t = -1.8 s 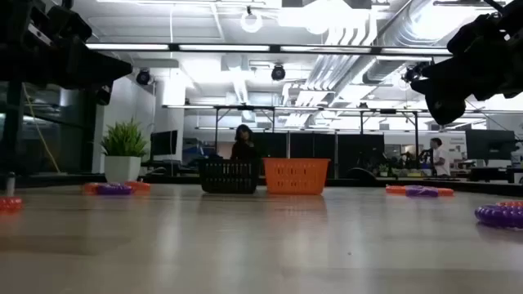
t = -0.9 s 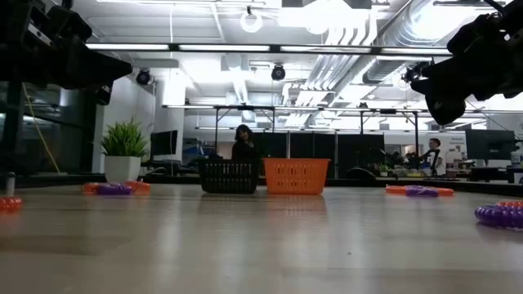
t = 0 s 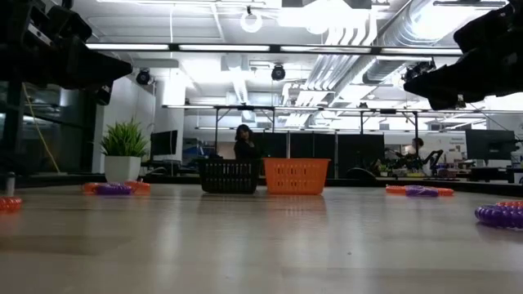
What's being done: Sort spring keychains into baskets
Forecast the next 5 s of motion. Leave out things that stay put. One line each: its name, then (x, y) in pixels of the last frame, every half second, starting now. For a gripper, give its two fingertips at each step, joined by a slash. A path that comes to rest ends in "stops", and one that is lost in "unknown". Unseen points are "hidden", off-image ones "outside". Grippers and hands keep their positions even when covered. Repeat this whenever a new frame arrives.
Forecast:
orange spring keychain: (400, 189) (400, 189) (400, 189) (400, 189) (400, 189) (400, 189) (400, 189) (400, 189) (399, 190) (399, 190) (385, 179)
robot's right gripper: (413, 84)/(405, 88) (413, 82)/(406, 89) (404, 57)/(405, 61) (407, 64)/(412, 68) (393, 93)/(400, 96) (392, 136)/(399, 138) (393, 168)/(400, 168) (390, 188)/(398, 188) (395, 198)/(403, 198) (397, 199)/(398, 199) (385, 180)/(385, 180)

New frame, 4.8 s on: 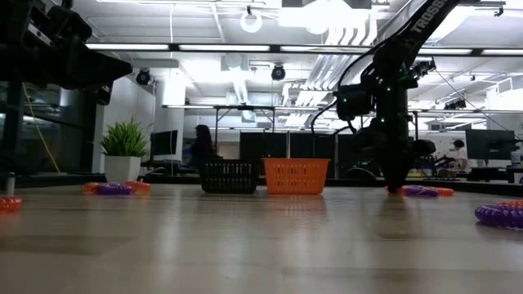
orange spring keychain: (399, 190) (364, 163) (329, 136) (305, 141) hidden hidden hidden hidden hidden hidden hidden
robot's right gripper: (392, 192)/(393, 192) (369, 162)/(369, 162) (323, 132)/(324, 132) (294, 129)/(294, 129) (303, 157)/(303, 157) (302, 149)/(306, 151) (355, 141)/(366, 142) (402, 167)/(418, 167) (417, 188)/(435, 189) stops

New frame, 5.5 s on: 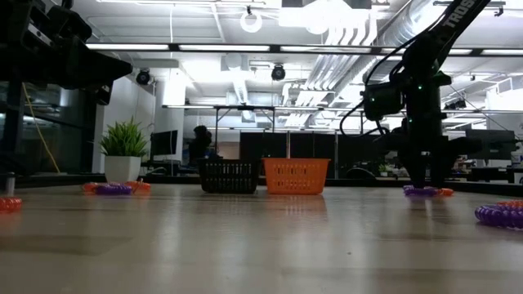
orange spring keychain: (439, 192) (436, 192) (407, 175) (360, 146) (319, 132) (298, 150) hidden hidden hidden hidden hidden
robot's right gripper: (422, 198)/(436, 197) (427, 198)/(431, 198) (407, 182)/(408, 183) (349, 134)/(350, 134) (304, 123)/(304, 124) (296, 147)/(296, 147) (296, 146)/(297, 148) (309, 143)/(314, 144) (349, 146)/(356, 145) (404, 172)/(414, 172) (409, 194)/(419, 194)

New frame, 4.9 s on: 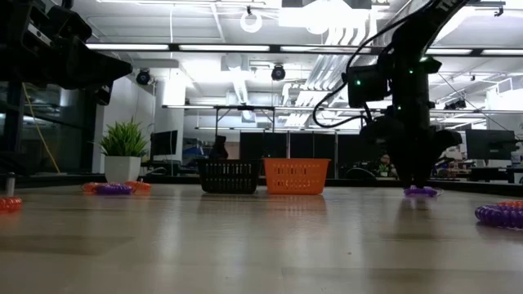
purple spring keychain: (422, 192) (422, 192) (422, 192) (417, 184) (353, 139) (288, 136) (257, 148) hidden hidden hidden hidden
robot's right gripper: (407, 189)/(418, 189) (411, 198)/(419, 197) (417, 205)/(421, 204) (414, 190)/(414, 190) (343, 137)/(343, 137) (277, 131)/(277, 132) (244, 145)/(244, 146) (237, 147)/(237, 147) (250, 143)/(252, 145) (281, 128)/(285, 131) (303, 131)/(307, 133)

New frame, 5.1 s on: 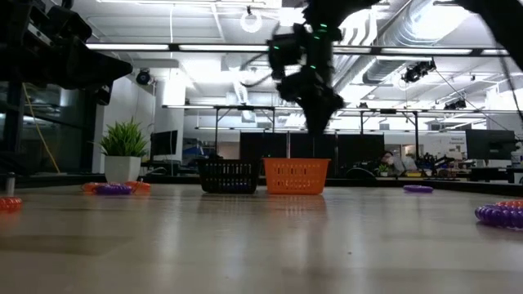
purple spring keychain: (418, 189) (418, 189) (418, 189) (418, 189) (417, 189) (413, 189) (388, 175) (330, 152) (265, 135) (238, 149) (233, 176)
robot's right gripper: (315, 137)/(319, 139) (387, 165)/(393, 166) (402, 181)/(410, 180) (404, 191)/(413, 190) (403, 197)/(411, 197) (405, 198)/(408, 198) (389, 180)/(390, 180) (323, 134)/(324, 135) (255, 128)/(256, 128) (237, 137)/(238, 138) (237, 137)/(239, 139)

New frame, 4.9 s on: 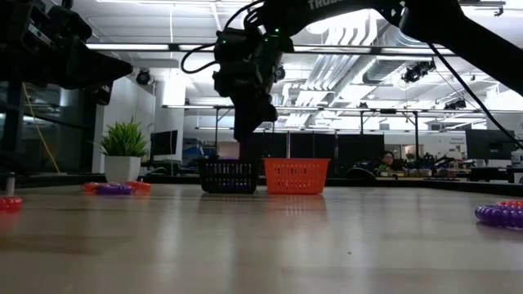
orange spring keychain: (521, 208) (521, 208) (521, 208) (521, 208) (521, 208) (520, 208) (516, 208) (513, 208) (511, 207) (501, 203) (402, 145)
robot's right gripper: (237, 137)/(239, 139) (250, 133)/(253, 136) (294, 120)/(296, 124) (395, 137)/(394, 141) (509, 181)/(498, 183) outside outside outside/(507, 214) (517, 229)/(508, 228) (488, 209)/(486, 209) (387, 140)/(386, 140)

